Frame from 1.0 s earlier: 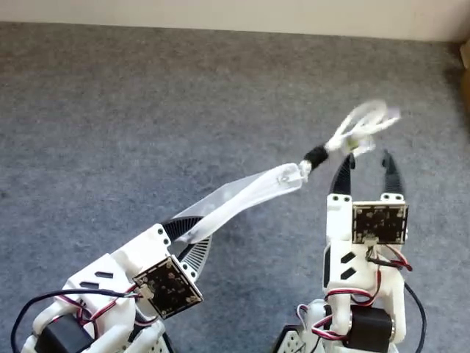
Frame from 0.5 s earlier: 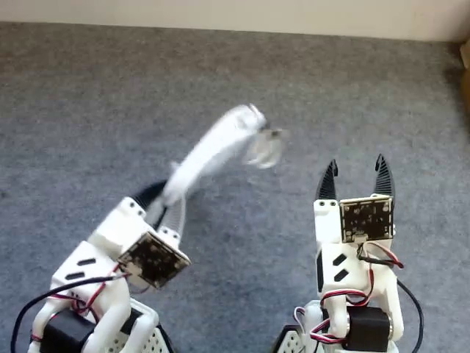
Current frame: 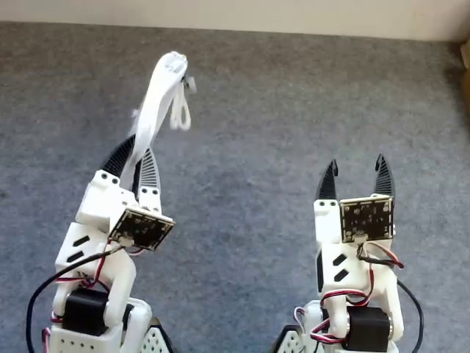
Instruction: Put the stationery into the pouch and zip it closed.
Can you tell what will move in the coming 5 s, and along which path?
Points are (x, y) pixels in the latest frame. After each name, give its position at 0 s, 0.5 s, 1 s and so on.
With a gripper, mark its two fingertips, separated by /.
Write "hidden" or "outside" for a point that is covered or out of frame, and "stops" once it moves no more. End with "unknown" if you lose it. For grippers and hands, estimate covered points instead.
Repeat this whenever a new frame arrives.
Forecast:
translucent zipper pouch with white cord: (149, 124) (175, 138) (182, 149) (198, 176) (206, 205) (200, 229) (197, 243) stops
left gripper: (139, 133)/(145, 135) (163, 146)/(177, 153) (170, 150)/(187, 157) (173, 160)/(203, 177) (166, 165)/(194, 183) (148, 159)/(161, 167) (137, 164)/(141, 165) (136, 183)/(140, 184) (136, 202)/(140, 204) (135, 218)/(140, 219) (135, 227)/(140, 229)
right gripper: (335, 159)/(380, 154) (331, 159)/(377, 153) (329, 159)/(375, 152) (329, 159)/(375, 152) (323, 160)/(358, 155) (314, 161)/(330, 159) (306, 168)/(311, 167) (298, 184)/(303, 183) (291, 200)/(296, 199) (292, 215)/(297, 214) (305, 227)/(310, 227)

